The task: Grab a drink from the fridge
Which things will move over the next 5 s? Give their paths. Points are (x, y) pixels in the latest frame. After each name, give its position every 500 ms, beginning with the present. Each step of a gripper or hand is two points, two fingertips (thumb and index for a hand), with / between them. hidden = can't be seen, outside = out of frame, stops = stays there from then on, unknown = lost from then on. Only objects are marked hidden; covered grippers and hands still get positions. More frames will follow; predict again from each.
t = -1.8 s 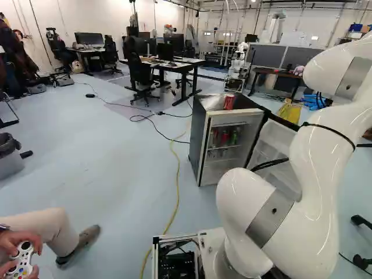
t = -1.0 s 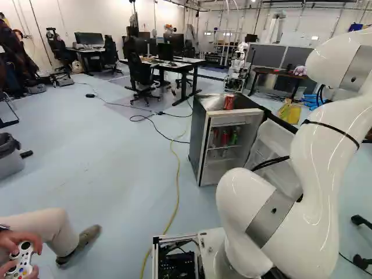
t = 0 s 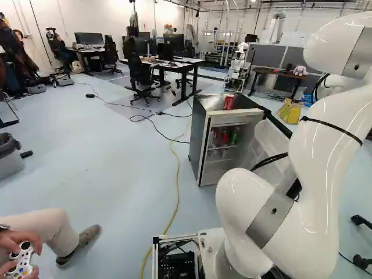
black mini fridge door: (275, 163) (270, 164) (264, 164) (259, 164) (253, 164) (246, 162) (240, 160) (236, 157) (235, 154) (234, 151) (234, 150)
robot's right gripper: (296, 141)/(325, 156) (290, 142)/(318, 157) (283, 142)/(311, 157) (276, 143)/(304, 157) (268, 144)/(296, 158) (258, 143)/(286, 156) (247, 140)/(273, 151) (236, 137)/(261, 146) (227, 133)/(251, 140) (221, 129)/(243, 134) (218, 126)/(240, 131)

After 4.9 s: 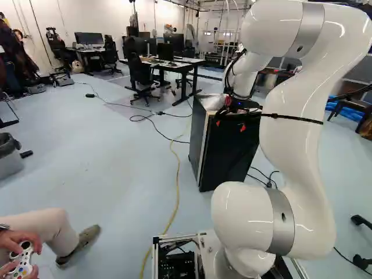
hand on the right: (21, 252)/(40, 253) (18, 253)/(39, 253) (15, 253)/(39, 253) (13, 254)/(39, 253) (13, 255)/(39, 253) (14, 255)/(38, 254) (16, 254)/(34, 254) stops
robot's right gripper: (218, 126)/(240, 131) (217, 124)/(238, 129) (217, 126)/(239, 131) (217, 128)/(239, 133) (218, 124)/(241, 128) (219, 118)/(242, 121) (221, 110)/(244, 112) (219, 103)/(242, 104) (218, 102)/(240, 102) stops

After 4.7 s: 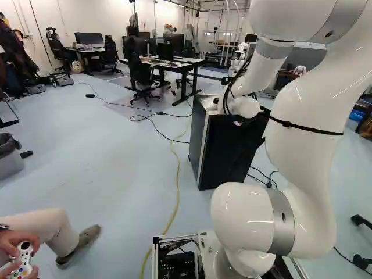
hand on the left: (20, 262)/(35, 266) (20, 263)/(35, 266) (19, 263)/(35, 267) (19, 266)/(35, 267) (18, 271)/(35, 267) (17, 271)/(35, 267) (18, 270)/(35, 267) (21, 270)/(36, 266) (25, 271)/(34, 268) (27, 269)/(30, 273) outside
hand on the right: (18, 255)/(33, 255) (18, 254)/(35, 254) (19, 254)/(37, 254) (19, 254)/(38, 253) (19, 253)/(38, 253) (18, 254)/(38, 254) (17, 254)/(38, 254) (16, 253)/(40, 252) (15, 258)/(36, 256) (15, 266)/(28, 266) outside
robot's right gripper: (217, 100)/(239, 101) (218, 101)/(239, 102) (219, 100)/(240, 101) (220, 99)/(240, 100) (219, 99)/(239, 99) (223, 98)/(234, 99) (225, 97)/(232, 98) (226, 92)/(233, 93) (227, 89)/(234, 90) (224, 90)/(232, 90) (219, 93)/(227, 93)

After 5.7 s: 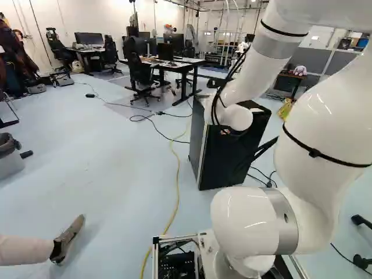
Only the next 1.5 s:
robot's right gripper: (209, 103)/(217, 103) (203, 113)/(212, 112) (201, 120)/(209, 120) (200, 124)/(209, 123)

